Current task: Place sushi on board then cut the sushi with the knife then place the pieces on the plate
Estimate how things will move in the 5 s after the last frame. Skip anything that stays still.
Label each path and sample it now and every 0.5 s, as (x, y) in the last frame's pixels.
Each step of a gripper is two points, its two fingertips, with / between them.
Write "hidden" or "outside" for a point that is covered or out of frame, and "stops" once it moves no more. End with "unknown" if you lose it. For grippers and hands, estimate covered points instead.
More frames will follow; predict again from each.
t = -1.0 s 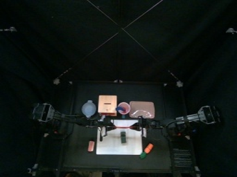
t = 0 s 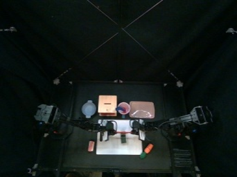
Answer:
dark green sushi piece: (123, 133) (123, 133) (123, 133) (123, 133) (123, 131) (123, 128) stops
robot's left gripper: (116, 131)/(116, 134) (116, 132)/(116, 135) (116, 133)/(116, 136) (115, 133)/(115, 136) (116, 131)/(116, 134) (116, 128)/(116, 131) (115, 135)/(115, 138) (116, 137)/(115, 140) (116, 137)/(116, 140) (115, 137)/(115, 140) (116, 135)/(116, 138)

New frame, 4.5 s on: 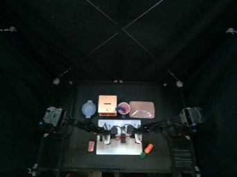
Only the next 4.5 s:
red knife: (123, 137) (123, 136) (123, 135) (123, 139) (123, 139) (123, 139) (123, 141) (123, 142) (123, 139) (123, 137)
robot's left gripper: (115, 137)/(115, 140) (116, 135)/(116, 138) (116, 137)/(116, 140) (116, 140)/(116, 143) (116, 139)/(116, 142) (116, 139)/(116, 143) (115, 141)/(115, 144) (116, 141)/(115, 144) (117, 134)/(116, 140) (115, 130)/(114, 137)
robot's right gripper: (131, 138)/(131, 137) (131, 136)/(131, 135) (130, 137)/(130, 136) (131, 140)/(131, 139) (131, 140)/(131, 139) (131, 141)/(131, 140) (132, 144)/(132, 143) (132, 144)/(132, 144) (132, 138)/(132, 138) (138, 138)/(138, 137)

